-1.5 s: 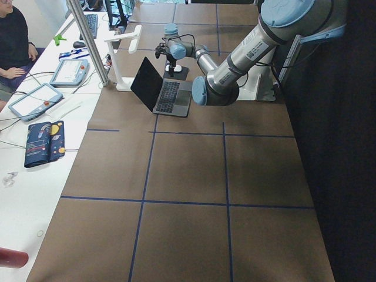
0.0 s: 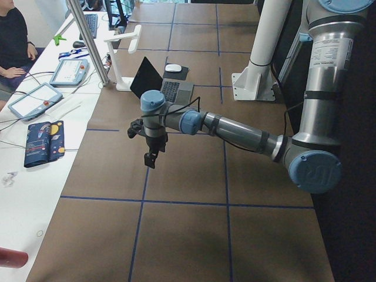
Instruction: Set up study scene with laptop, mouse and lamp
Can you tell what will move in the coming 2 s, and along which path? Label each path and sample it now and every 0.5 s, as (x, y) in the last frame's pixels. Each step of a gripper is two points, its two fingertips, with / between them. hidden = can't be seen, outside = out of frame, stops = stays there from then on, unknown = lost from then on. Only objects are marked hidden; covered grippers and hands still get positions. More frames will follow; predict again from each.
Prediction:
robot's left gripper: (154, 168)/(163, 153) (168, 209)/(174, 189) (174, 217)/(179, 196) stops

